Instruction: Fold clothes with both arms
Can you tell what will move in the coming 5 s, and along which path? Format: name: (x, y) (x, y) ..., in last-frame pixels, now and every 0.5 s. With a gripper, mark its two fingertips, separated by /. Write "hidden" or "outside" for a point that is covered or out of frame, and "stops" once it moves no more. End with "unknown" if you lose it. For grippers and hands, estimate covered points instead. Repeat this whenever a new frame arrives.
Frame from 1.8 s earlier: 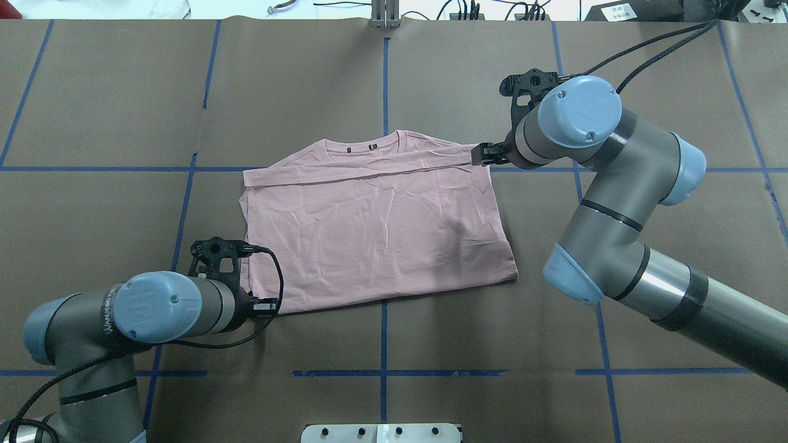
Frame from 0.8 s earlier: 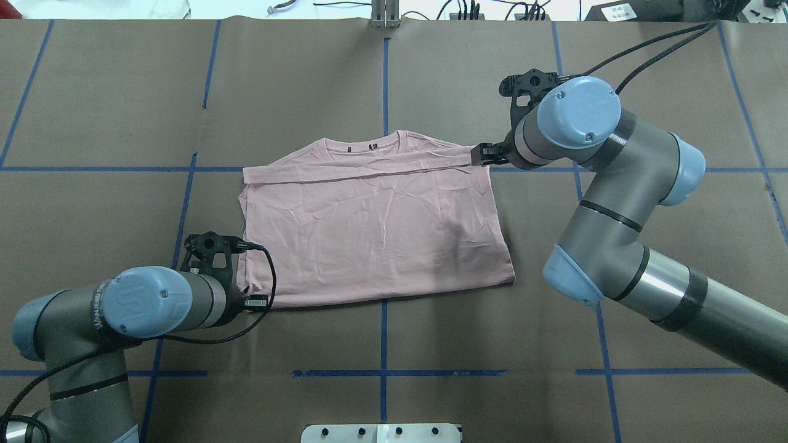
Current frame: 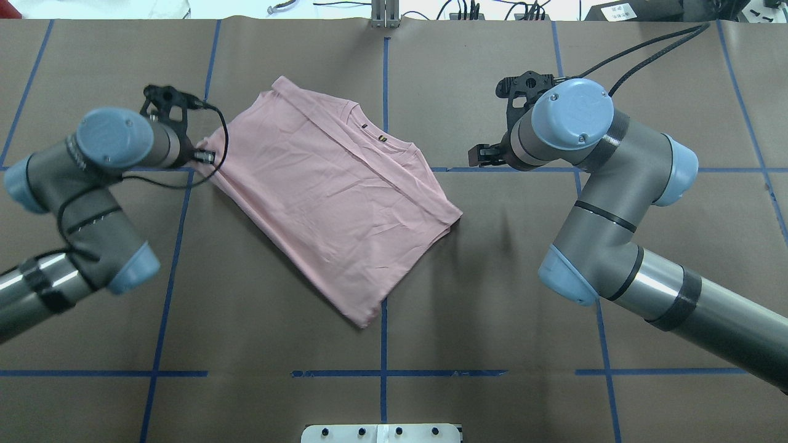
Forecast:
pink T-shirt: (330, 194) (297, 170) (287, 167) (283, 166) (283, 166) (283, 166) (283, 166) (286, 167) (330, 188) (362, 211) (371, 221)
robot's left gripper: (198, 156)/(198, 156) (185, 90)/(186, 90) (159, 83)/(177, 91) (143, 75)/(183, 93) stops
robot's right gripper: (482, 163)/(528, 159) (483, 159)/(529, 156) (454, 151)/(499, 152) (378, 140)/(412, 147) (362, 159)/(388, 162) (371, 168)/(386, 168) (374, 172)/(385, 172) (381, 172)/(382, 172) (427, 198)/(427, 198) (456, 261)/(457, 261) (454, 278)/(459, 277)

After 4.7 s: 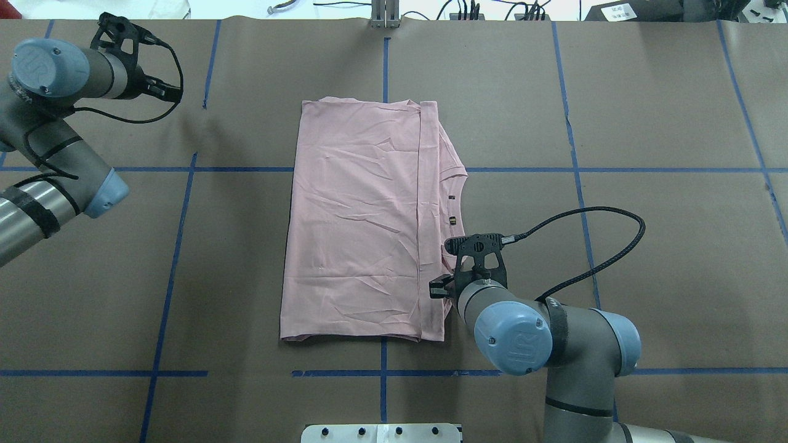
robot's left gripper: (139, 76)/(179, 93) (137, 78)/(177, 95) (173, 124)/(212, 131) (225, 225)/(262, 220) (260, 289)/(284, 279) (271, 313)/(296, 303) (280, 323)/(301, 315) (281, 334)/(304, 326) (280, 337)/(303, 329) (280, 337)/(302, 329) (293, 333)/(294, 333)
robot's right gripper: (455, 273)/(456, 272) (452, 280)/(467, 278) (460, 290)/(508, 285) (456, 288)/(504, 286) (456, 287)/(504, 286) (457, 287)/(504, 286) (457, 287)/(505, 286) (457, 287)/(505, 286) (457, 288)/(505, 286) (457, 288)/(504, 287) (453, 292)/(500, 294)

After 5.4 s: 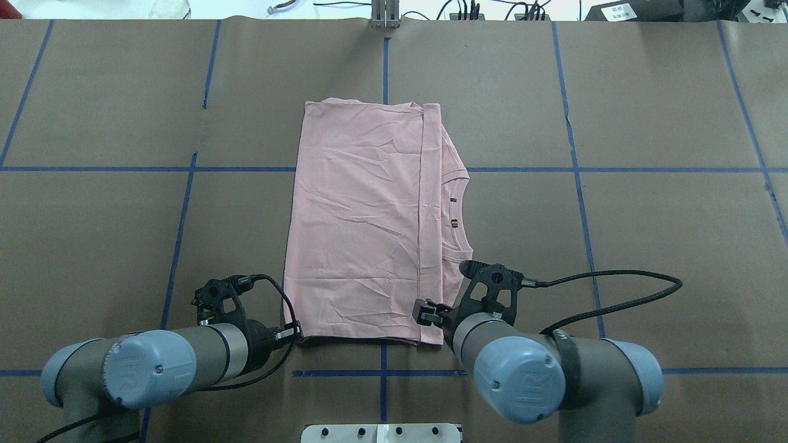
robot's right gripper: (429, 304)/(473, 314) (416, 311)/(454, 321) (419, 313)/(453, 321) (412, 313)/(441, 320) (412, 313)/(439, 320) (413, 315)/(440, 322) (418, 316)/(437, 321) (427, 320)/(429, 321) (418, 319)/(441, 323) (409, 318)/(455, 326) (411, 319)/(451, 326)

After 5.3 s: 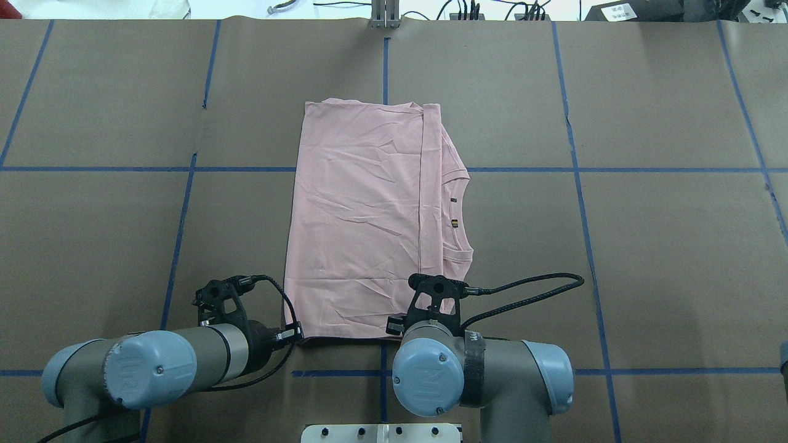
pink T-shirt: (372, 223) (375, 225) (377, 226) (378, 246) (380, 270) (382, 259) (382, 248) (381, 245) (380, 242) stops
robot's left gripper: (295, 334)/(296, 333) (296, 334)/(297, 333) (298, 334)/(299, 334) (284, 356)/(285, 356) (281, 354)/(283, 354) (286, 277)/(287, 277) (291, 223)/(292, 223) (296, 207)/(297, 207) (296, 207)/(297, 207) (279, 184)/(286, 184) (244, 161)/(283, 163)
robot's right gripper: (417, 319)/(442, 324) (426, 321)/(429, 321) (426, 313)/(428, 314) (451, 323)/(454, 324) (462, 330)/(465, 331) (446, 267)/(449, 268) (435, 227)/(438, 227) (419, 214)/(421, 214) (420, 207)/(423, 207) (423, 178)/(443, 179) (417, 151)/(461, 150)

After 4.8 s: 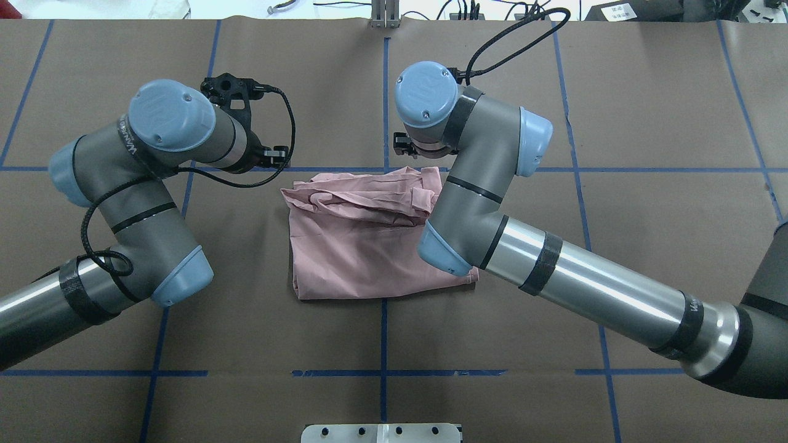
robot's left gripper: (253, 164)/(280, 165) (231, 155)/(278, 160) (131, 129)/(183, 147) outside/(3, 128) outside outside outside outside outside stops
robot's right gripper: (418, 155)/(457, 154) (433, 145)/(480, 143) (559, 131)/(611, 119) (741, 151)/outside outside outside outside stops

